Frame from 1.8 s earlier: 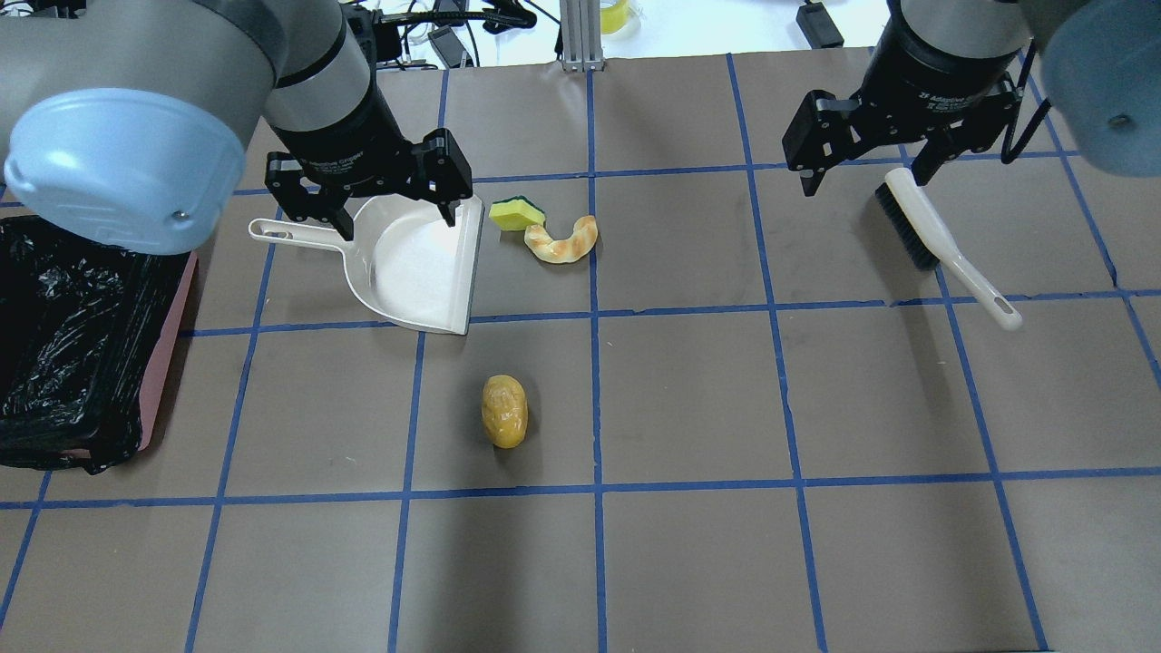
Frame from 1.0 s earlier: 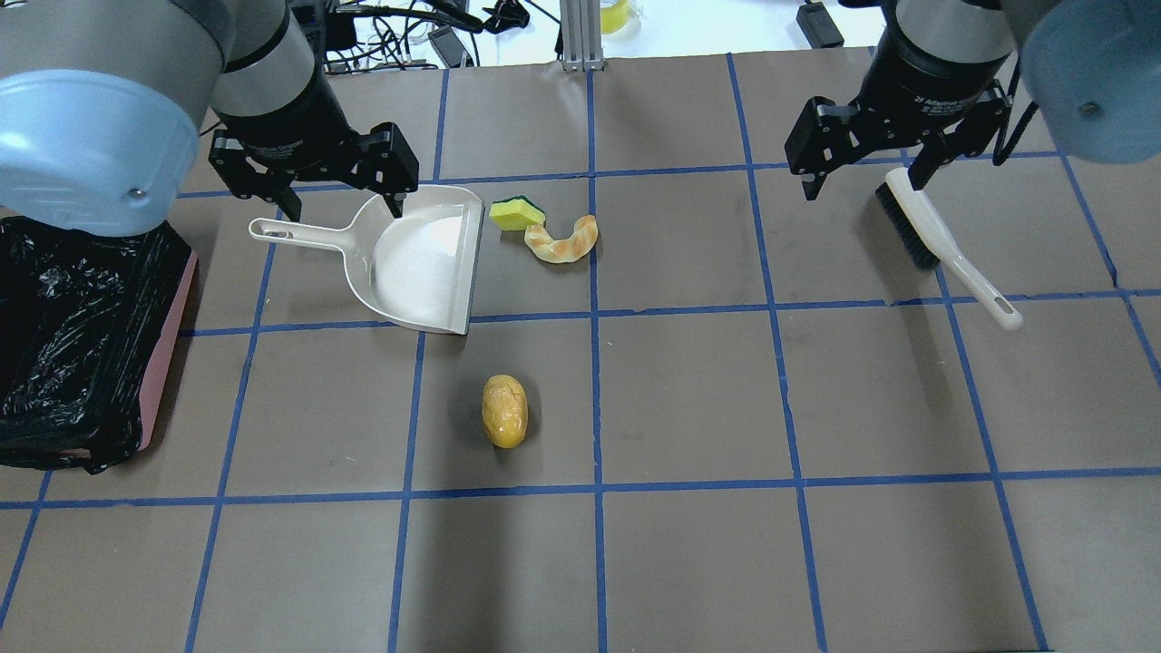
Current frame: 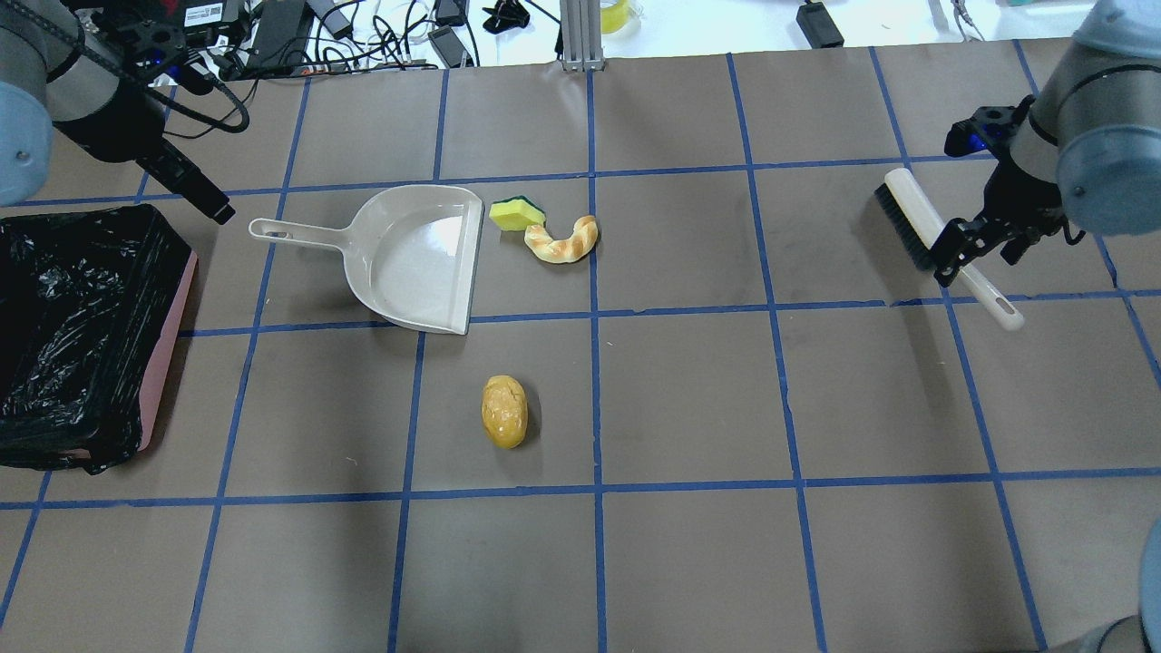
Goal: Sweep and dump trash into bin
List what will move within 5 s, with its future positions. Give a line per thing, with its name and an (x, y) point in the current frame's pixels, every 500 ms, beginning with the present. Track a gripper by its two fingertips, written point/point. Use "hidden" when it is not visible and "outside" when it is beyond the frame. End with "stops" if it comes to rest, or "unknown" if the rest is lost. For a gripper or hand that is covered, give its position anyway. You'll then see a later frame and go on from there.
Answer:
white dustpan: (399, 254) (399, 254) (399, 254) (399, 254) (399, 254) (401, 251) (404, 249) (408, 250) (408, 250) (400, 271) (388, 315)
white hand brush with black bristles: (938, 239) (936, 240) (935, 241) (931, 230) (813, 220) (713, 233) (618, 251) (514, 257) (449, 253) (459, 249) (517, 318)
yellow-green sponge: (517, 214) (517, 214) (517, 214) (517, 214) (517, 214) (517, 214) (517, 214) hidden hidden hidden (394, 278)
croissant: (562, 241) (562, 241) (562, 241) (562, 241) (562, 241) (562, 241) (560, 242) hidden hidden hidden (399, 309)
robot's left gripper: (182, 178)/(232, 218) (239, 176)/(251, 232) (264, 178)/(264, 234) (296, 199)/(289, 253) (307, 212)/(299, 262) (310, 230)/(307, 255) (313, 234)/(310, 253) (320, 234)/(317, 253) (321, 233)/(318, 252) (315, 245)/(312, 265) (293, 294)/(288, 314)
robot's right gripper: (942, 280)/(1005, 260) (967, 309)/(1020, 290) (986, 314)/(1007, 306) (981, 303)/(999, 298) (837, 296)/(857, 293) (716, 303)/(737, 299) (627, 330)/(647, 328) (520, 336)/(539, 336) (433, 331)/(452, 332) (460, 321)/(480, 321) (540, 381)/(563, 381)

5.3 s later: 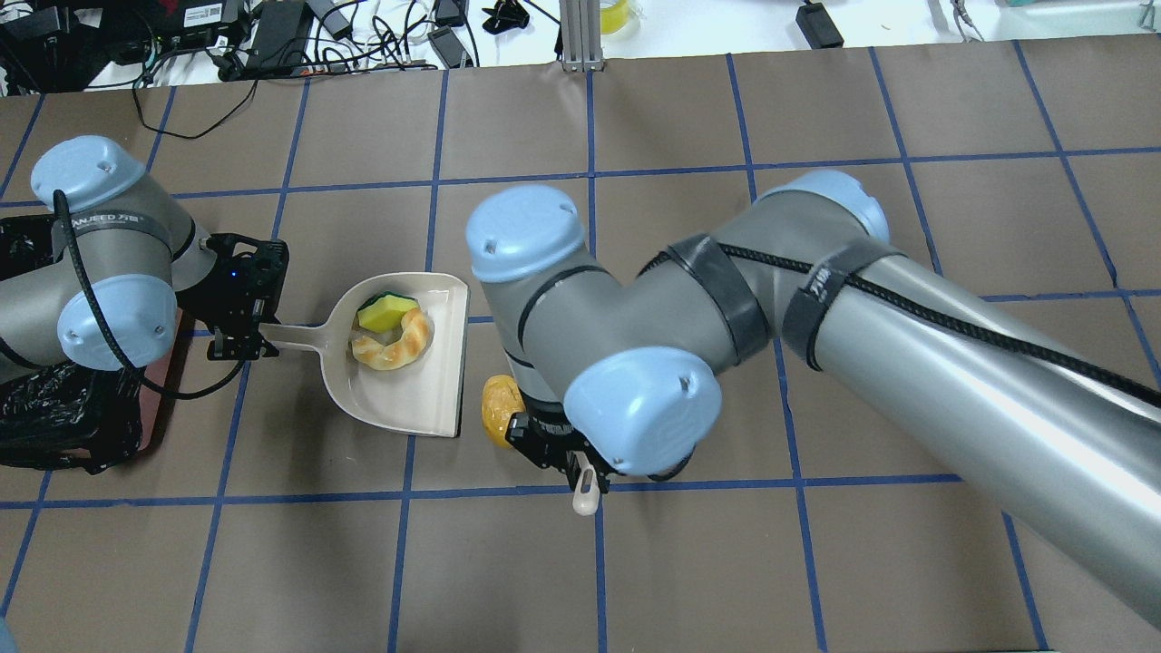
white dustpan: (381, 350) (382, 363) (383, 376) (382, 377) (375, 375) (353, 367) (330, 343) (213, 307) (62, 289) (0, 337) (0, 381)
white hand brush with black bristles: (559, 410) (530, 439) (502, 468) (443, 430) (422, 407) (479, 374) (597, 281) (760, 224) (883, 202) (933, 211) (946, 221)
yellow-green sponge: (385, 312) (381, 323) (378, 335) hidden hidden (350, 335) (320, 312) (189, 285) (23, 274) hidden hidden
croissant: (392, 345) (389, 356) (385, 367) hidden hidden (358, 362) (329, 338) (198, 310) (34, 299) hidden hidden
yellow potato: (504, 412) (497, 409) (490, 405) hidden hidden hidden (369, 350) (239, 311) (73, 294) (0, 332) hidden
robot's left gripper: (283, 333)/(278, 354) (281, 365)/(277, 388) (280, 365)/(276, 387) (280, 363)/(276, 386) (274, 361)/(270, 384) (260, 363)/(257, 385) (223, 355)/(222, 377) (101, 325)/(102, 347) outside outside outside
robot's right gripper: (578, 480)/(602, 482) (529, 608)/(554, 613) (476, 593)/(499, 598) (408, 508)/(430, 512) (404, 486)/(426, 490) (475, 467)/(498, 469) (603, 365)/(627, 366) (786, 283)/(809, 282) (916, 273)/(937, 272) (966, 284)/(985, 282) (972, 292)/(993, 291)

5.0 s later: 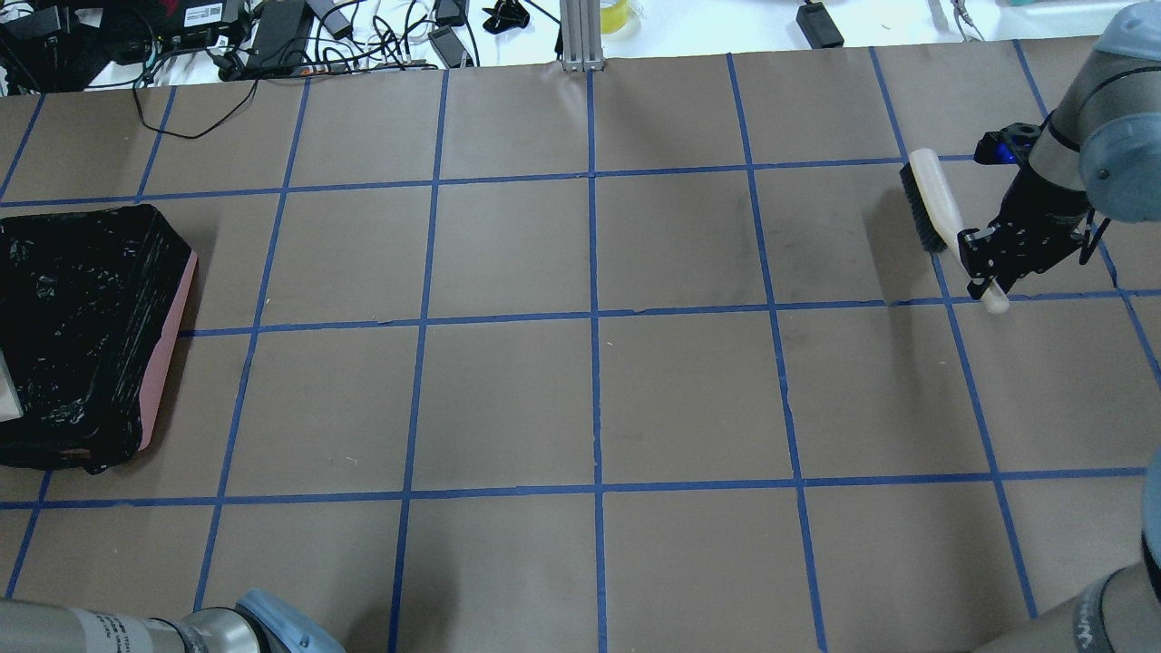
white dustpan: (0, 385) hidden hidden hidden hidden (126, 242) (283, 214) (368, 210) (395, 226) (394, 230) (406, 229)
yellow-green sponge: hidden (5, 314) (24, 335) (27, 344) (25, 345) (25, 345) (25, 345) (25, 345) (25, 345) hidden hidden
croissant: hidden (58, 365) (42, 379) (37, 385) (38, 385) (38, 385) (38, 385) (38, 385) hidden hidden hidden
yellow potato: hidden (58, 358) (89, 363) (89, 363) (89, 363) (89, 363) (89, 363) (89, 363) (89, 363) (89, 363) hidden
robot's left gripper: outside outside outside outside outside outside (175, 171)/(166, 194) (269, 186)/(264, 207) (299, 202)/(294, 221) (297, 208)/(293, 227) (313, 209)/(310, 228)
robot's right gripper: (974, 293)/(994, 292) (977, 299)/(997, 298) (971, 294)/(999, 292) (957, 282)/(1028, 278) (984, 244)/(1067, 237) (928, 227)/(1025, 224) (900, 219)/(1002, 217) (846, 204)/(948, 217) (812, 205)/(917, 213) (824, 207)/(930, 209) (827, 210)/(933, 209)

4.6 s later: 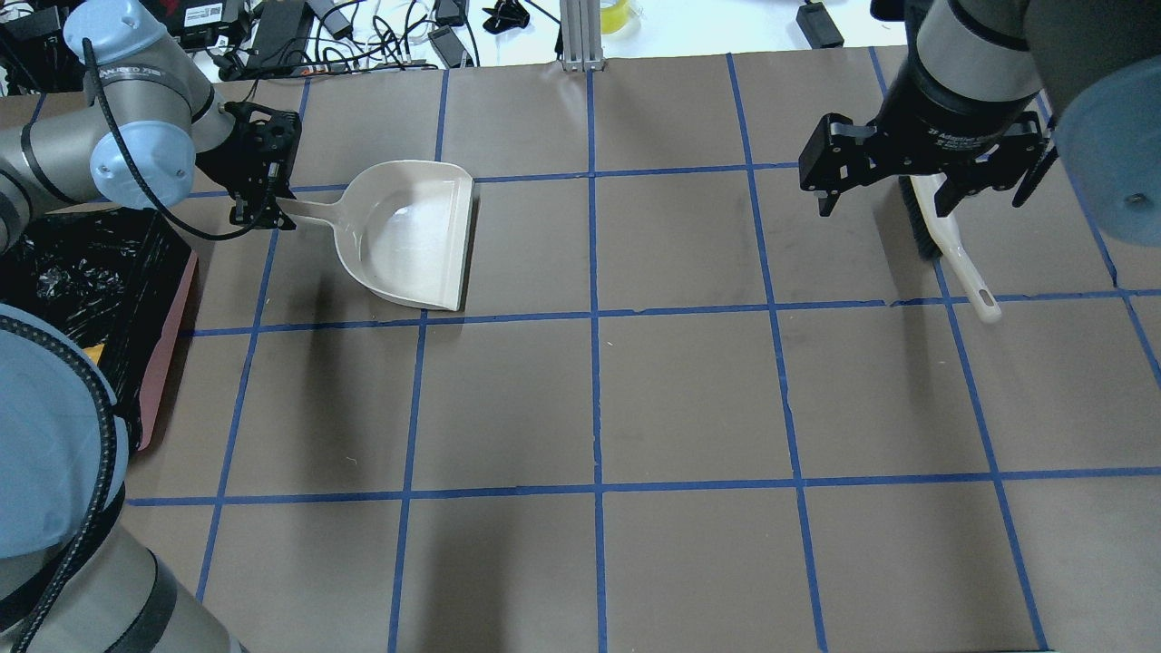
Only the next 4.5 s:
robot's left gripper: (299, 209)/(295, 228) (317, 211)/(313, 230) (325, 216)/(321, 235) (318, 186)/(315, 239) (308, 165)/(315, 221) (271, 178)/(299, 229) (235, 196)/(292, 232) (246, 220)/(330, 234) (259, 226)/(351, 238) (271, 225)/(362, 235)

